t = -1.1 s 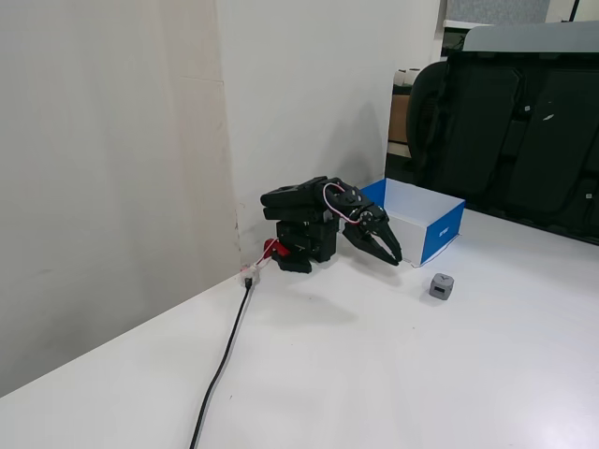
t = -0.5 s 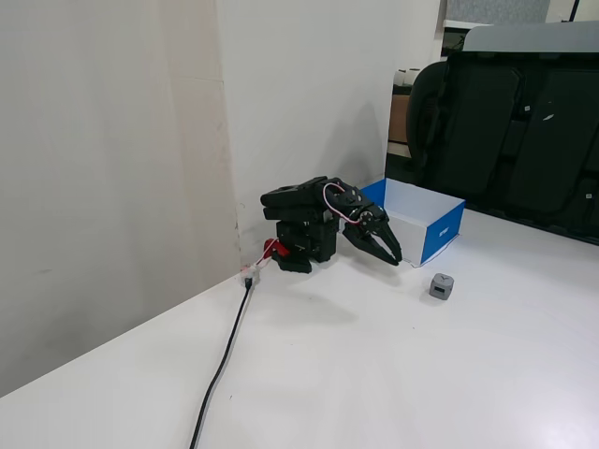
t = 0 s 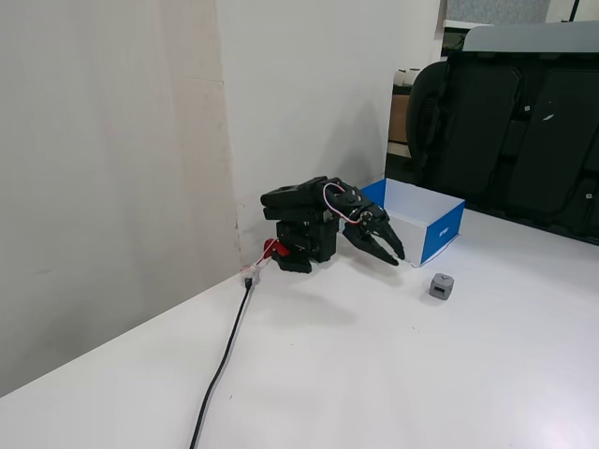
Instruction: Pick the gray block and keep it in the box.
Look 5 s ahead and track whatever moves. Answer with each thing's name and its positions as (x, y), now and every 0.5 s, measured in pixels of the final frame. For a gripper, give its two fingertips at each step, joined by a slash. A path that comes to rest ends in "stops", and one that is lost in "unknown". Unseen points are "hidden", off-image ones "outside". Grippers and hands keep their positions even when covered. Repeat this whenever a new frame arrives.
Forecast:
gray block: (442, 286) (442, 286) (442, 286) (442, 286) (442, 286) (443, 286) (442, 276) (437, 220) (417, 173) hidden hidden
black robot gripper: (397, 265)/(403, 259) (410, 250)/(413, 245) (423, 232)/(427, 228) (430, 243)/(446, 239) (421, 274)/(457, 270) (431, 283)/(470, 283) (432, 275)/(455, 277) (428, 222)/(449, 217) (412, 180)/(428, 169) (409, 179)/(422, 166) (426, 188)/(434, 178)

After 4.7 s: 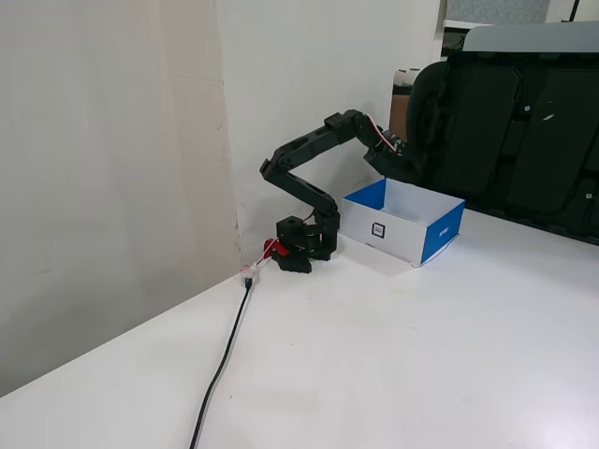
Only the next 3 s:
black robot gripper: (413, 181)/(425, 166) (435, 192)/(441, 187) (432, 209)/(435, 204) (413, 231)/(415, 226) (403, 246)/(406, 242) (396, 260)/(400, 255) (392, 268)/(396, 263)

